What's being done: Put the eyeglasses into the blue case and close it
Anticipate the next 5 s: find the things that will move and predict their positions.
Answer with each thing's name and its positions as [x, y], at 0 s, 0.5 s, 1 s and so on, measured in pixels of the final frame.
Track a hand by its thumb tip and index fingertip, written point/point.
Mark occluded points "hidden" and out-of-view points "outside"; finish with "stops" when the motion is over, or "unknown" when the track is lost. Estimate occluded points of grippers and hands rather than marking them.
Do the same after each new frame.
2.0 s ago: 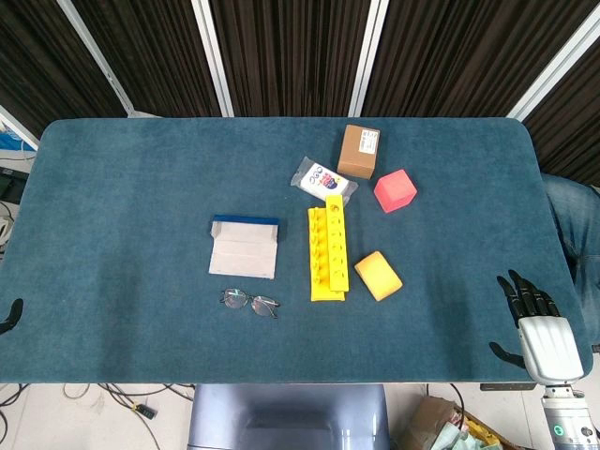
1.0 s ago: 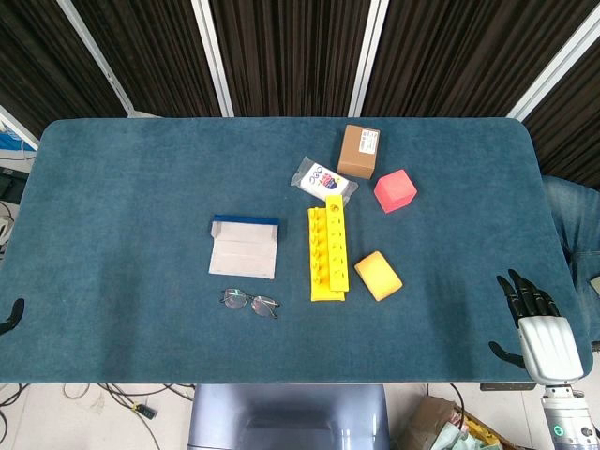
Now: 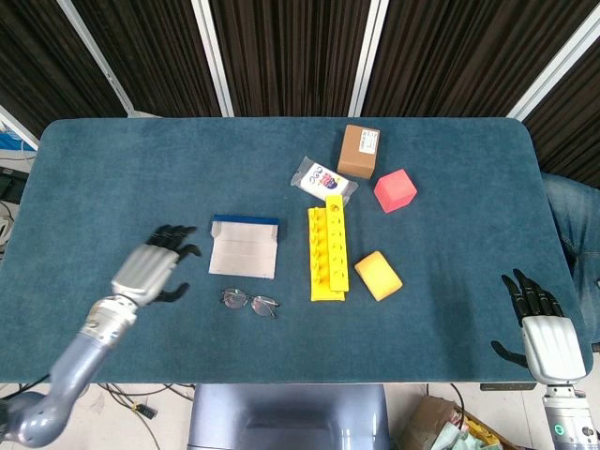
thin-framed eyeglasses: [250, 303] [250, 303] [250, 303] [250, 303] [250, 303] [250, 303] [250, 303] [248, 301] [242, 286] [239, 262] [238, 248]
left robot hand: [187, 285]/[200, 254] [235, 301]/[247, 280] [241, 301]/[247, 288] [245, 300]/[249, 292] [250, 303]/[253, 296] [250, 302]/[252, 297] [250, 302]/[252, 297] [248, 300]/[250, 296] [243, 285]/[246, 280] [239, 261]/[242, 256] [238, 247]/[240, 242]

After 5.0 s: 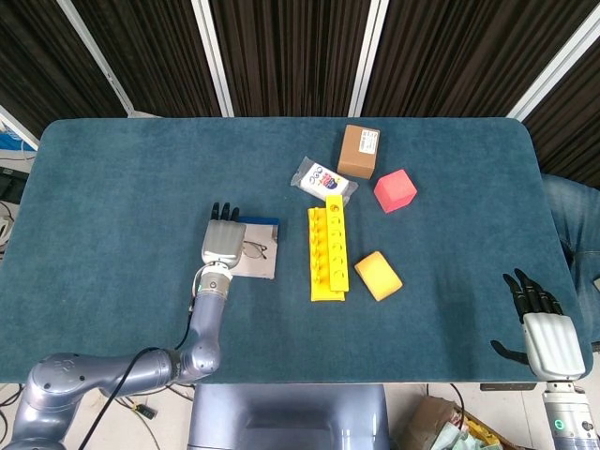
thin-framed eyeglasses: [238, 247] [239, 246] [242, 241] [244, 236] stops
left robot hand: [238, 247]/[240, 241] [239, 245]/[241, 240] [242, 240]/[244, 235] [243, 235]/[245, 230] [242, 233]/[243, 227] [241, 236]/[245, 216] [237, 243]/[244, 203] [230, 257]/[241, 214] [229, 268]/[238, 233] stops

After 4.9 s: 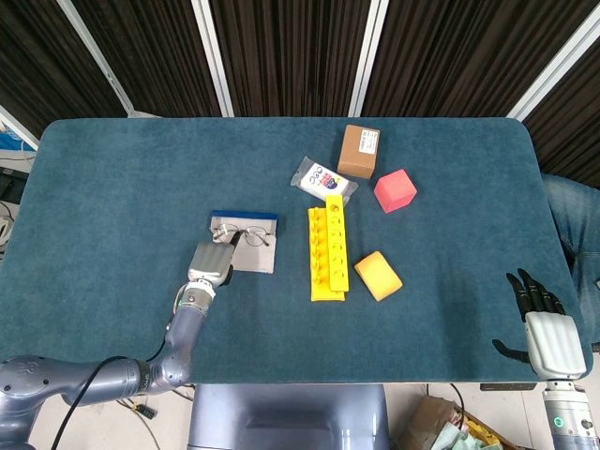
thin-framed eyeglasses: [242, 235] [242, 233] [244, 230] [244, 226] stops
left robot hand: [231, 266]/[239, 232] [232, 264]/[240, 229] [234, 262]/[241, 226] [235, 258]/[243, 222] [236, 259]/[244, 223] [234, 270]/[243, 236] [232, 288]/[244, 241] [233, 282]/[245, 238] [235, 277]/[246, 236] [238, 273]/[247, 238] [238, 268]/[247, 238]

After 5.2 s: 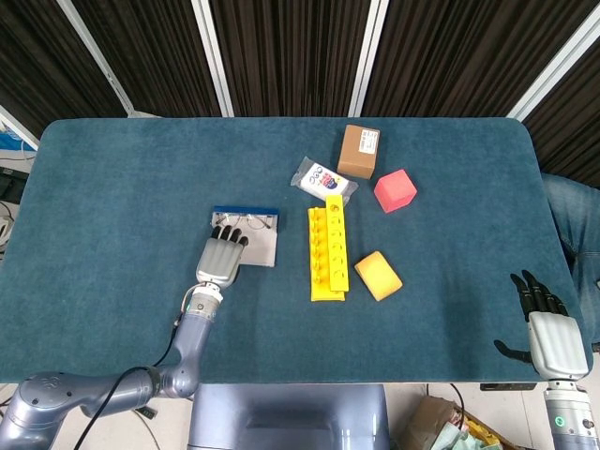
thin-framed eyeglasses: [244, 221] [245, 217] [246, 216] [246, 216] [245, 216] [244, 217] [237, 228] [229, 238] [231, 240] hidden hidden
blue glasses case: [244, 236] [245, 229] [246, 225] [246, 223] [246, 223] [245, 224] [236, 232] [230, 240] stops
left robot hand: [238, 266]/[247, 238] [237, 257]/[245, 233] [239, 249]/[247, 228] [241, 245]/[248, 226] [237, 245]/[244, 225] [232, 245]/[237, 226] [218, 250]/[222, 230] [212, 254]/[215, 235] [220, 252]/[224, 228] [225, 249]/[229, 219] [224, 246]/[227, 214]

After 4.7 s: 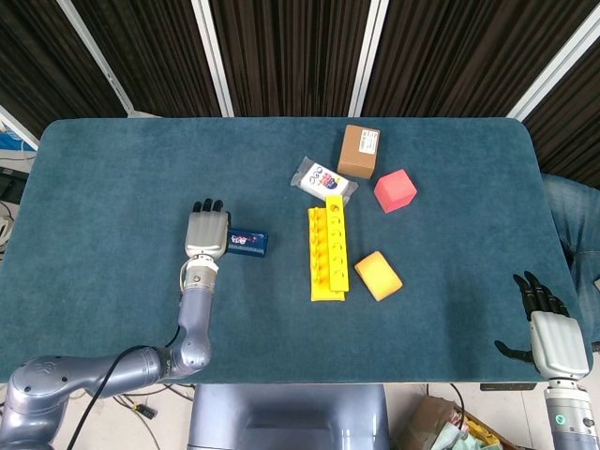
blue glasses case: [235, 241] [233, 239] [229, 236] [225, 233] stops
left robot hand: [225, 247]/[229, 217] [223, 245]/[227, 213] [220, 243]/[224, 209] [215, 240]/[219, 199] [209, 235]/[214, 178] [203, 242]/[209, 187] [205, 248]/[211, 202] [212, 247]/[219, 209] [214, 247]/[220, 212] [213, 247]/[222, 201] [199, 251]/[208, 204]

